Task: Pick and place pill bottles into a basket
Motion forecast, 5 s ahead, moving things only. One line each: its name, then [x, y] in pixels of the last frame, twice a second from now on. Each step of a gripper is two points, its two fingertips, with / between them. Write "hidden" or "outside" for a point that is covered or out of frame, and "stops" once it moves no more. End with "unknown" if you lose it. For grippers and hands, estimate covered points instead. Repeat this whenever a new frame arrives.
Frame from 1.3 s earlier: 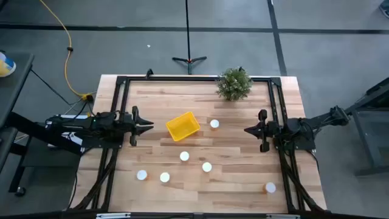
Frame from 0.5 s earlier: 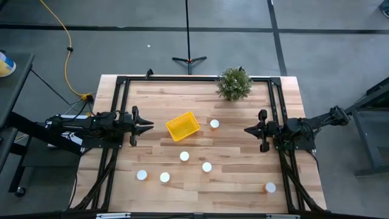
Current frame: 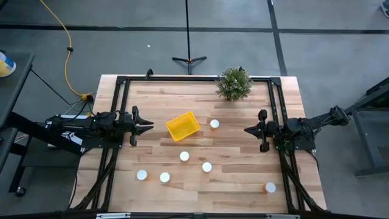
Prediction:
robot's right gripper: [244, 130]/[244, 130] [244, 130]/[244, 130] [244, 130]/[244, 130] [244, 130]/[244, 130] [244, 130]/[244, 130] [244, 130]/[244, 130] [244, 130]/[244, 130] [247, 126]/[247, 126] [244, 127]/[245, 118] [231, 129]/[234, 117] [220, 134]/[225, 125]

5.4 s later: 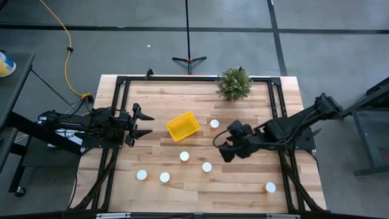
robot's right gripper: [218, 147]/[225, 140] [211, 163]/[219, 155] [205, 179]/[213, 169] [201, 169]/[208, 159] [197, 165]/[204, 155] [199, 168]/[207, 159] [200, 170]/[209, 161] stops

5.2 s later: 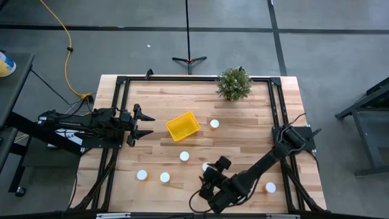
robot's right gripper: [200, 176]/[207, 164] [204, 178]/[211, 166] [204, 174]/[210, 162] [203, 169]/[210, 158] [203, 170]/[210, 160] [203, 170]/[210, 159] [204, 170]/[210, 161] [205, 169]/[209, 162] [205, 167]/[209, 161] [202, 164]/[206, 158] [197, 155]/[201, 148]

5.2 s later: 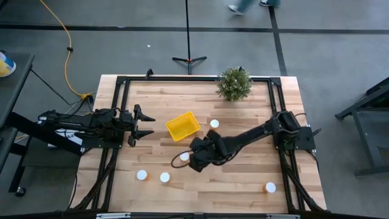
robot's right gripper: [195, 150]/[199, 143] [189, 137]/[193, 130] [187, 125]/[190, 119] [188, 123]/[191, 117] [188, 126]/[191, 119] [188, 127]/[191, 121] [189, 128]/[192, 121] [188, 128]/[192, 120] [188, 126]/[192, 118] [187, 129]/[190, 119] [187, 151]/[191, 142]

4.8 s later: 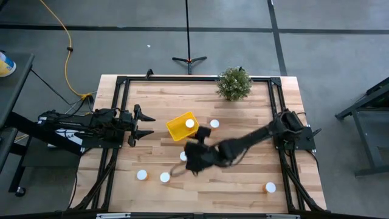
robot's right gripper: [185, 146]/[188, 137] [181, 174]/[180, 166] [166, 183]/[163, 176] [165, 164]/[163, 158] [192, 137]/[193, 131] [202, 122]/[204, 117] [204, 124]/[211, 114] [212, 133]/[220, 124] [213, 136]/[221, 128] [213, 132]/[220, 125] [210, 129]/[217, 121]

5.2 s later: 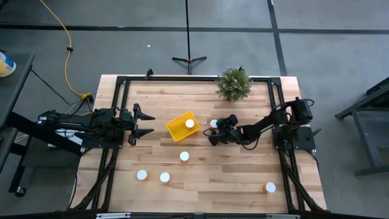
white-capped orange pill bottle: [215, 125] [215, 125] [215, 124] [213, 124] [210, 124] [203, 122] [192, 120] [187, 124] [181, 128] stops
robot's right gripper: [209, 128]/[216, 121] [209, 127]/[216, 120] [209, 127]/[215, 121] [210, 126]/[214, 122] [204, 127]/[208, 122] [194, 126]/[197, 121] [184, 122]/[188, 116] [175, 127]/[178, 121] [175, 133]/[178, 127] stops

